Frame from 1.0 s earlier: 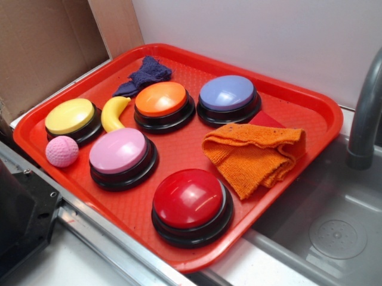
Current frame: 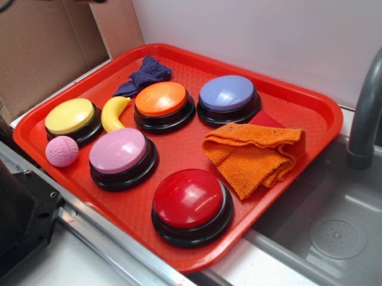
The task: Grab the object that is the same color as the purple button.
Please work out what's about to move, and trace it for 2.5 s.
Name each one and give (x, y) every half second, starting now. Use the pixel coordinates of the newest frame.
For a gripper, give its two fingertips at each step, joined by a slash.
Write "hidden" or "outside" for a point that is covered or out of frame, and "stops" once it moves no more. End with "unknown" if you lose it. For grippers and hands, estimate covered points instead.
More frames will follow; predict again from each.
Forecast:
robot's right gripper: outside (98, 21)/(141, 15) (116, 51)/(153, 41) (127, 84)/(161, 76) (134, 83)/(157, 78) (136, 82)/(152, 79)

